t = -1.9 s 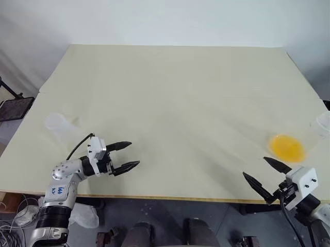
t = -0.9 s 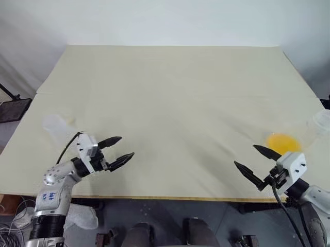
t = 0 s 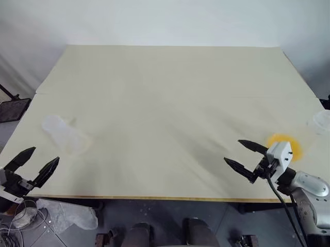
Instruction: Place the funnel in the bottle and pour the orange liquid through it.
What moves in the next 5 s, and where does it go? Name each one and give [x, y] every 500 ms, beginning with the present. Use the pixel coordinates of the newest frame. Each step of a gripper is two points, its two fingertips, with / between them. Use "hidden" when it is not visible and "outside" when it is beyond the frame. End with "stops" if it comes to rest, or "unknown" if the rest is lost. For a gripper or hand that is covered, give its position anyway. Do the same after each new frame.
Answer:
translucent plastic conical flask: [67, 135] [68, 135] [69, 135] [79, 135] [121, 130] [163, 125] [180, 130] [196, 137] [203, 138] [210, 140] [211, 140]
left gripper: [36, 147]/[59, 157] [42, 135]/[65, 144] [47, 123]/[71, 131] [64, 117]/[82, 122] [114, 110]/[129, 120] [165, 104]/[176, 117] [186, 110]/[194, 126] [207, 118]/[211, 137] [212, 120]/[217, 142] [218, 122]/[223, 147] [204, 115]/[210, 137]
right gripper: [224, 157]/[238, 140] [224, 158]/[239, 141] [225, 158]/[240, 141] [228, 160]/[245, 143] [232, 160]/[251, 143] [237, 160]/[257, 143] [230, 155]/[250, 138] [229, 155]/[248, 138] [235, 156]/[257, 140] [241, 158]/[265, 143] [242, 160]/[265, 144]

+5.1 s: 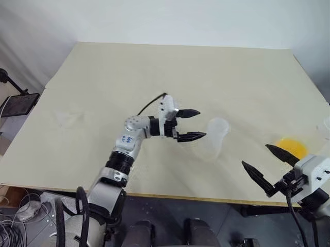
clear plastic funnel: [67, 121] [67, 121] [67, 121] [67, 121] [69, 121] [72, 117] [99, 98] [185, 89] [218, 103] [222, 111] [219, 110]
left gripper: [201, 113]/[207, 134] [130, 99]/[141, 114] [69, 113]/[87, 121] [48, 112]/[69, 114] [59, 115]/[71, 115] [78, 114]/[81, 114] [104, 95]/[106, 96] [190, 89]/[190, 91] [221, 105]/[221, 107] [223, 111]/[222, 113] [219, 111]/[218, 114]
right gripper: [242, 161]/[265, 145] [238, 165]/[259, 147] [230, 163]/[249, 144] [228, 163]/[246, 144] [229, 165]/[247, 146] [231, 165]/[249, 146] [235, 161]/[255, 143] [246, 164]/[270, 147] [249, 169]/[277, 155] [250, 174]/[280, 161] [249, 174]/[279, 161]

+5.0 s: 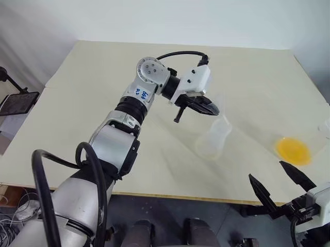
clear plastic funnel: [219, 110] [220, 114] [226, 121] [225, 122] stops
left gripper: [219, 111]/[218, 114] [219, 117]/[217, 120] [229, 113]/[219, 127] [210, 101]/[202, 122] [184, 88]/[184, 111] [187, 121]/[185, 144] [188, 131]/[188, 154] [190, 130]/[192, 154] [192, 128]/[195, 152] stops
right gripper: [249, 174]/[279, 161] [249, 174]/[279, 162] [248, 174]/[279, 163] [262, 175]/[296, 166] [278, 176]/[317, 171] outside outside outside outside outside [300, 164]/[329, 166]

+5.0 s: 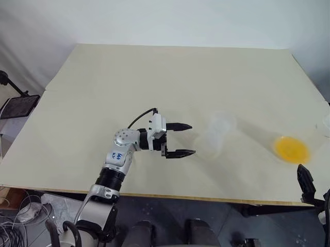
large clear bottle: [305, 138] [305, 138] [305, 138] [305, 138] [305, 138] [305, 138] [308, 139] [315, 139] [296, 129] [283, 122] [282, 112]
left gripper: [193, 127]/[196, 151] [193, 127]/[196, 151] [192, 127]/[195, 151] [190, 127]/[194, 152] [189, 128]/[193, 152] [188, 128]/[192, 152] [187, 128]/[191, 152] [186, 128]/[190, 153] [187, 127]/[190, 151] stops
right gripper: [300, 164]/[329, 166] [271, 160]/[301, 159] [275, 153]/[307, 155] [306, 147]/[326, 151] [317, 138]/[329, 142] [317, 130]/[329, 135] [317, 121]/[329, 125] [323, 119]/[329, 121] [292, 112]/[313, 110] [268, 107]/[295, 104] [262, 99]/[277, 107]

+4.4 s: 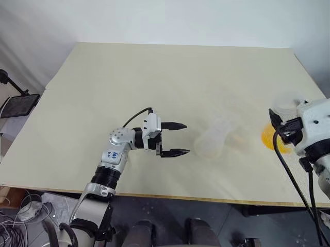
large clear bottle: [283, 123] [282, 114] [282, 105] [280, 97] [278, 96] [275, 95] [275, 92] [274, 90] [272, 89] [271, 88] [273, 86]
right gripper: [269, 109]/[299, 103] [263, 100]/[281, 106] [257, 92]/[263, 109] [251, 88]/[250, 111] [246, 90]/[246, 116] [241, 93]/[241, 120] [240, 92]/[240, 120] [238, 93]/[240, 120] stops

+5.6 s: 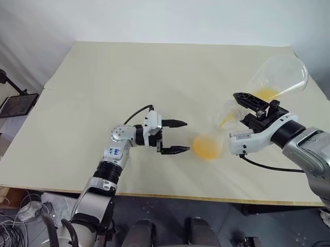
large clear bottle: [270, 87] [270, 85] [272, 83] [273, 80] [270, 84] [294, 98] [313, 128] [298, 131] stops
left gripper: [188, 124]/[190, 148] [188, 124]/[190, 148] [188, 124]/[190, 148] [188, 123]/[190, 147] [187, 123]/[190, 147] [186, 122]/[189, 146] [186, 122]/[188, 145] [186, 122]/[188, 145] [182, 119]/[185, 142] [175, 113]/[181, 134] [167, 109]/[173, 128]
right gripper: [233, 94]/[239, 120] [233, 94]/[239, 120] [234, 92]/[241, 118] [235, 91]/[242, 116] [235, 93]/[240, 119] [273, 80]/[306, 63] [323, 102]/[329, 105] [298, 110]/[324, 110] [290, 108]/[325, 105] [284, 103]/[319, 92] [265, 124]/[294, 105]

